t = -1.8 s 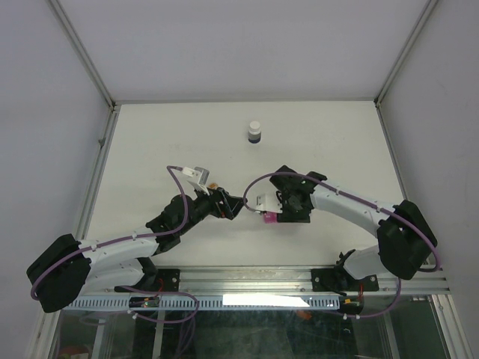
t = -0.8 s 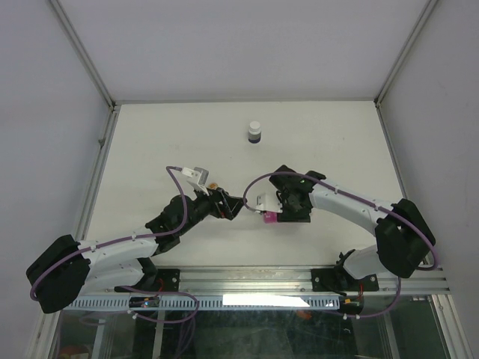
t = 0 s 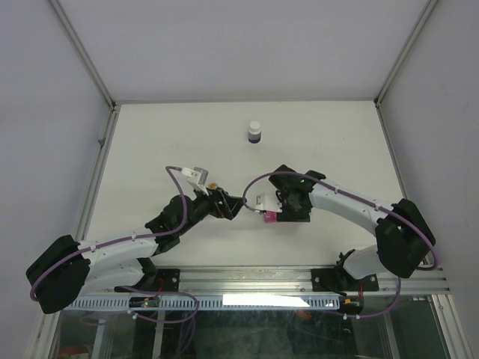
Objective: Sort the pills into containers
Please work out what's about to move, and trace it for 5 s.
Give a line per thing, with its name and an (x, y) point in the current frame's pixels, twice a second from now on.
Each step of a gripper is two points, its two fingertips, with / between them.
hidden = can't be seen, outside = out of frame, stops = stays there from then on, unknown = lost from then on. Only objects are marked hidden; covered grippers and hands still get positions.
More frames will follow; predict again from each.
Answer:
clear pill bottle: hidden hidden hidden hidden hidden hidden hidden hidden hidden (298, 162) (300, 172)
robot's left gripper: (227, 192)/(245, 198) (228, 193)/(245, 199) (228, 193)/(245, 199) (227, 194)/(244, 200) (226, 193)/(244, 200) (226, 193)/(244, 199) (226, 193)/(243, 199) (225, 194)/(243, 200) (223, 194)/(241, 200) (217, 180)/(238, 184) (208, 186)/(230, 188)
robot's right gripper: (302, 217)/(301, 204) (302, 218)/(301, 205) (302, 217)/(301, 204) (302, 218)/(301, 205) (301, 218)/(300, 205) (301, 219)/(300, 205) (301, 218)/(300, 205) (302, 218)/(302, 205) (299, 220)/(301, 207) (290, 179)/(297, 166) (292, 184)/(295, 171)

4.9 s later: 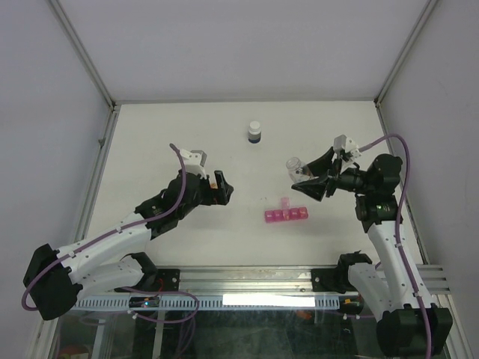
clear pill bottle: (300, 171) (302, 176) (303, 175) (300, 177) (297, 180) (298, 180) (298, 179) (298, 181) (294, 182) (285, 190) (284, 193)
orange bottle cap: (213, 187) (213, 187) (213, 187) (213, 187) hidden hidden hidden hidden (249, 186) (260, 183) (266, 184)
robot's left gripper: (209, 185)/(232, 187) (205, 185)/(228, 189) (207, 188)/(230, 192) (204, 189)/(227, 193) (196, 186)/(217, 188) (206, 185)/(221, 187) (210, 187)/(221, 188) (214, 186)/(222, 187) (246, 185)/(250, 188) (260, 183)/(261, 185) (267, 187)/(268, 189)
robot's right gripper: (292, 184)/(295, 171) (294, 188)/(296, 174) (295, 186)/(298, 173) (293, 187)/(296, 174) (289, 192)/(292, 178) (290, 191)/(293, 177) (290, 190)/(294, 177) (290, 192)/(293, 178) (289, 194)/(292, 179) (284, 202)/(286, 188) (279, 203)/(282, 190)

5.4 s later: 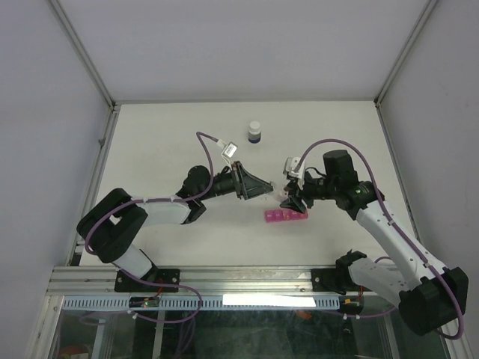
robot's left gripper: (271, 186)/(273, 188) (272, 188)/(276, 191) (281, 191)/(282, 198) (281, 186)/(283, 201) (258, 186)/(266, 208) (252, 181)/(263, 192) (265, 188)/(276, 195) (269, 190)/(280, 196) (271, 188)/(280, 194) (272, 190)/(280, 195) (274, 192)/(280, 197)
robot's right gripper: (279, 204)/(282, 190) (279, 206)/(283, 193) (282, 213)/(283, 200) stops

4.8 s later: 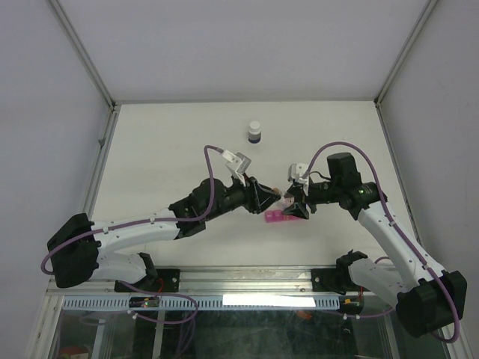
robot's left gripper: (273, 191)/(280, 196) (277, 194)/(281, 202) (279, 190)/(281, 205) (258, 186)/(268, 212) (251, 184)/(262, 192) (264, 186)/(277, 194) (270, 190)/(280, 197) (276, 195)/(281, 200) (280, 195)/(280, 205) (257, 192)/(263, 218) (258, 182)/(272, 197)

